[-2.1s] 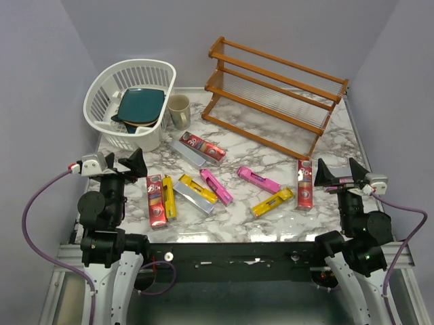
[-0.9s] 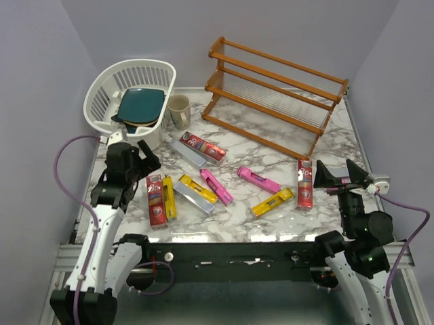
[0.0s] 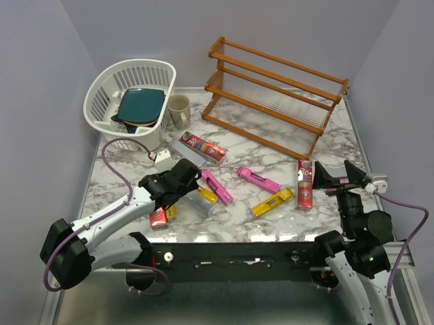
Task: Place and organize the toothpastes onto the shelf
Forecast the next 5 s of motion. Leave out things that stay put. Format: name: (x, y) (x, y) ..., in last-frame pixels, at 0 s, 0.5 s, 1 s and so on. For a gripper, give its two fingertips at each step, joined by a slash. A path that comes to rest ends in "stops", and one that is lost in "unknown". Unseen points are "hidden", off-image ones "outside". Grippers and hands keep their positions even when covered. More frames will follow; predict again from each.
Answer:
red toothpaste box: (156, 201) (156, 201) (156, 201) (157, 201) (159, 200) (158, 201) (156, 202) (157, 198) (167, 181) (190, 172) (214, 176)
robot's left gripper: (170, 192)/(191, 183) (162, 203)/(182, 194) (147, 203)/(165, 190) (150, 203)/(168, 193) (154, 201)/(170, 192) (152, 204)/(166, 194) (155, 211)/(166, 203) (154, 206)/(165, 199) (162, 188)/(175, 183) (191, 178)/(204, 181) (221, 185)/(232, 191)
robot's right gripper: (317, 161)/(344, 159) (317, 161)/(345, 159) (317, 160)/(345, 159) (318, 160)/(345, 159) (318, 160)/(346, 159) (318, 160)/(346, 159) (318, 160)/(346, 159) (318, 160)/(346, 159) (312, 163)/(339, 158) (266, 169)/(280, 160) (255, 163)/(263, 166)

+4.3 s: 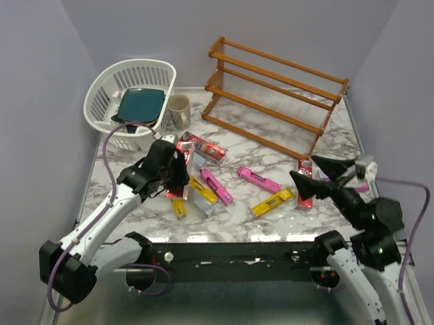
red toothpaste box: (181, 170) (205, 174) (228, 179) (243, 182) (246, 184) (248, 183) (247, 183) (247, 183) (247, 182) (240, 166) (229, 139)
robot's left gripper: (176, 178)/(189, 178) (208, 183)/(220, 188) (233, 183)/(244, 190) (240, 186)/(250, 194) (237, 185)/(253, 199) (227, 186)/(243, 201) (225, 185)/(239, 202) (230, 186)/(243, 200) (235, 187)/(244, 198) (228, 180)/(239, 188) (213, 145)/(225, 150)
robot's right gripper: (292, 170)/(312, 156) (256, 168)/(266, 167) (253, 164)/(261, 170) (254, 168)/(259, 175) (256, 173)/(258, 177) (256, 172)/(258, 176) (256, 172)/(258, 177) (256, 171)/(258, 176) (257, 169)/(259, 175) (259, 166)/(264, 174) (279, 161)/(294, 165)

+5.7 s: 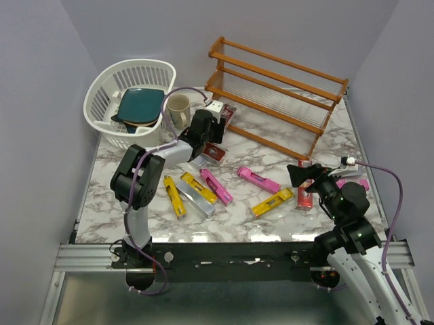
red toothpaste box: (221, 122) (221, 112) (220, 108) (220, 105) stops
robot's left gripper: (212, 128)/(223, 132) (215, 113)/(226, 116) (212, 111)/(222, 114) (212, 107)/(222, 110) (209, 106)/(220, 109) (207, 106)/(222, 109) (203, 109)/(218, 110) (204, 116)/(215, 113) (208, 117)/(216, 114) (204, 115)/(213, 113) (216, 115)/(226, 115)

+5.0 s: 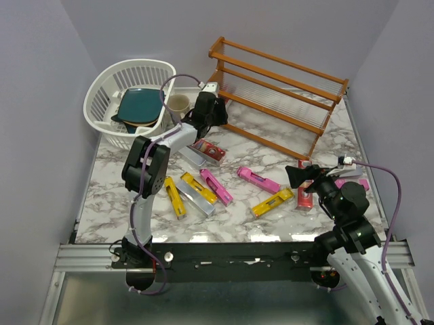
robot's left gripper: (216, 115)/(226, 115) (229, 112)/(240, 115) (218, 116)/(229, 118) (216, 115)/(229, 117) (210, 108)/(229, 109) (191, 133)/(212, 130) (200, 151)/(221, 145) (208, 154)/(227, 146) (206, 157)/(223, 149) (207, 161)/(220, 155) (209, 172)/(221, 170)
robot's right gripper: (288, 165)/(307, 166) (287, 166)/(306, 166) (287, 166)/(306, 166) (287, 166)/(306, 166) (279, 171)/(297, 169) (270, 176)/(287, 173) stops

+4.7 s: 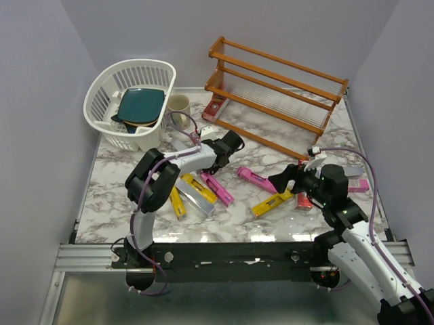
red toothpaste box: (205, 152) (210, 155) (212, 157) (212, 158) (212, 159) (219, 146) (225, 132) (231, 119) (233, 117) stops
robot's left gripper: (207, 166)/(218, 161) (209, 172)/(222, 171) (208, 171)/(223, 172) (206, 171)/(221, 171) (208, 168)/(220, 168) (211, 157)/(223, 159) (216, 141)/(227, 145) (222, 127)/(232, 131) (224, 116)/(235, 121) (220, 114)/(234, 120) (212, 119)/(231, 119)

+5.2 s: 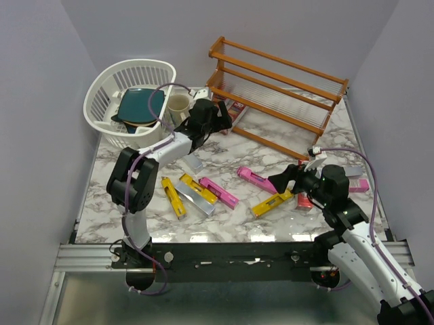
robot's left gripper: (211, 123)/(230, 118) (218, 134)/(230, 122) (219, 135)/(227, 123) (221, 129)/(226, 120) (222, 128)/(225, 121) (222, 124)/(225, 118) (220, 123)/(222, 117) (217, 119)/(219, 113) (216, 122)/(219, 113) (214, 128)/(219, 114) (211, 130)/(221, 117)

